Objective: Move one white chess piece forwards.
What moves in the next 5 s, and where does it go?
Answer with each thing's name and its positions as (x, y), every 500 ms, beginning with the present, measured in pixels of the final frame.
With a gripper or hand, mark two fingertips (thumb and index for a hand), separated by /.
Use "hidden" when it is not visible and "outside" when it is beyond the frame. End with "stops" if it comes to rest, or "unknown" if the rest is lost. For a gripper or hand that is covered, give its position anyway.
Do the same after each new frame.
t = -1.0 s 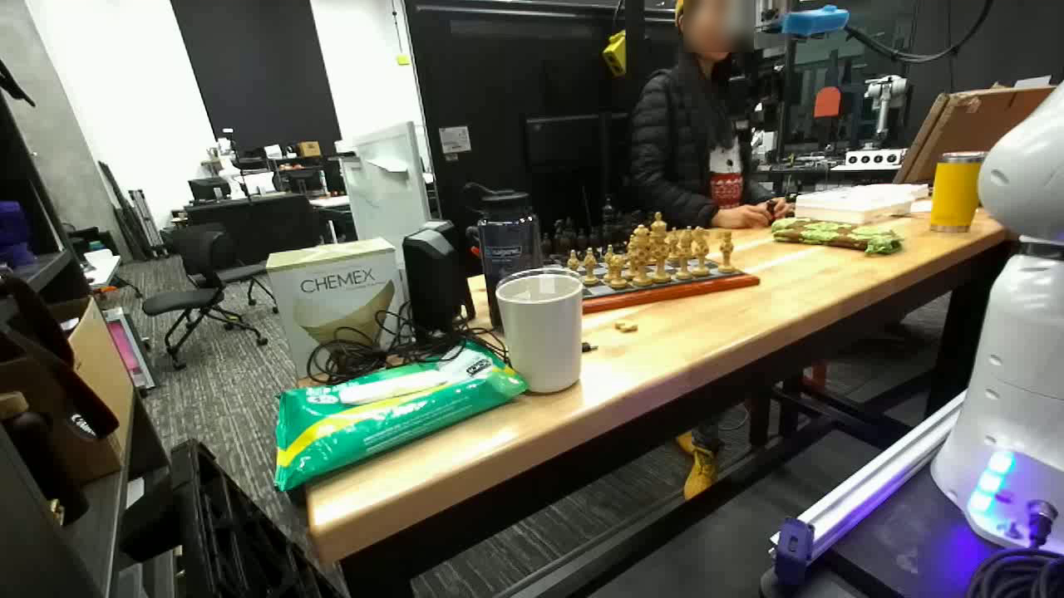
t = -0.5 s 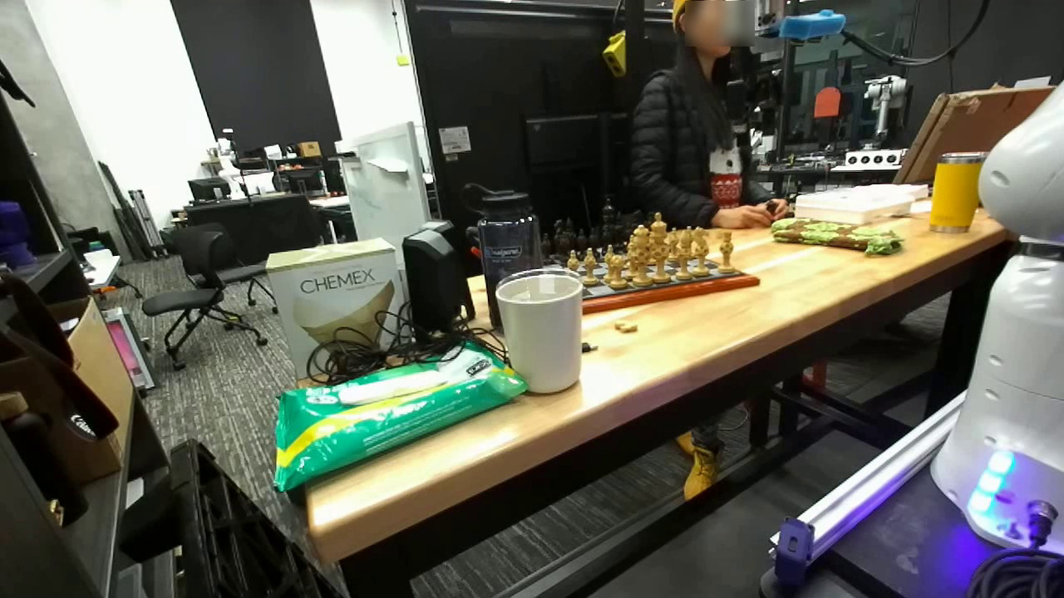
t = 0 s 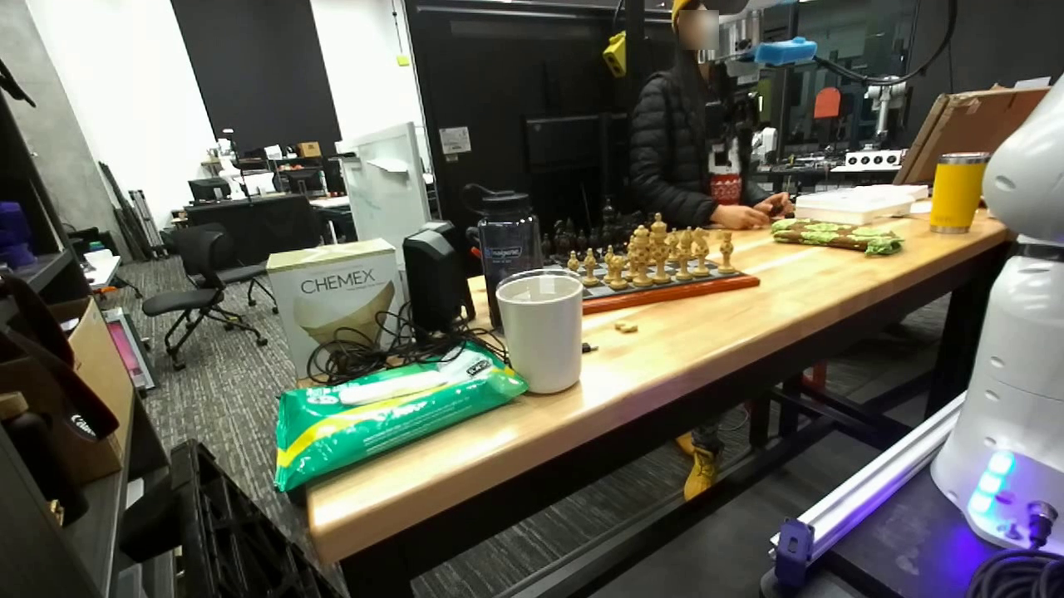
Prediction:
white chess piece: (695, 243) (695, 243) (695, 243) (695, 243) (695, 243) (695, 243) (695, 242) (697, 239) (700, 229) (709, 235) (717, 242)
human hand on the left: (763, 213)/(770, 221) (760, 213)/(768, 221) (760, 213)/(766, 221) (758, 213)/(766, 219) (758, 213)/(766, 219) (758, 213)/(767, 219) (761, 210)/(769, 217) (765, 187)/(771, 196) (752, 105)/(763, 98) (764, 153)/(776, 153) (675, 176)/(686, 190)
human hand on the right: (775, 203)/(778, 211) (781, 201)/(788, 208) (778, 208)/(786, 213) (782, 204)/(793, 209) (785, 206)/(800, 206) (785, 209)/(805, 209) (786, 207)/(805, 206) (783, 203)/(796, 206) (781, 203)/(796, 201) (805, 170)/(817, 176) (742, 175)/(747, 183)
gripper: (744, 156)/(723, 166) (722, 179)/(699, 189) (712, 202)/(696, 207) (702, 218)/(693, 221) (701, 225)/(690, 228) (699, 230)/(689, 232) (693, 233)/(690, 233) (696, 230)/(693, 231) (703, 217)/(700, 217) (713, 223)/(710, 223) (716, 230)/(713, 231)

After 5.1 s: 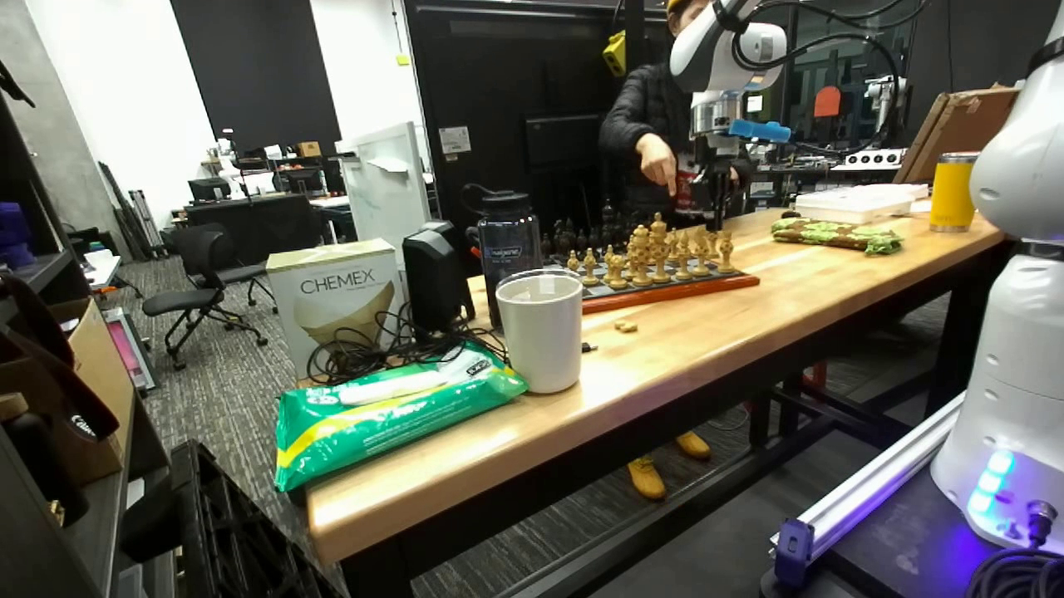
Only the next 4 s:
human hand on the left: (662, 179)/(673, 194) (649, 159)/(660, 174) (690, 93)/(701, 91) (803, 104)/(825, 99) (805, 116)/(826, 111) (805, 132)/(825, 128) (796, 162)/(813, 162) (788, 192)/(800, 196) (783, 209)/(793, 216)
human hand on the right: (733, 176)/(737, 184) (700, 182)/(696, 189) (748, 171)/(754, 183) (782, 192)/(794, 203) (797, 182)/(808, 191) (807, 177)/(818, 183) (799, 189)/(812, 195) (792, 201)/(805, 207) (788, 208)/(801, 214)
gripper: (716, 231)/(713, 232) (718, 238)/(715, 238) (714, 239)/(711, 239) (713, 238)/(710, 239) (715, 235)/(701, 237) (718, 217)/(694, 221) (719, 184)/(690, 191) (726, 167)/(693, 174) (727, 168)/(694, 175)

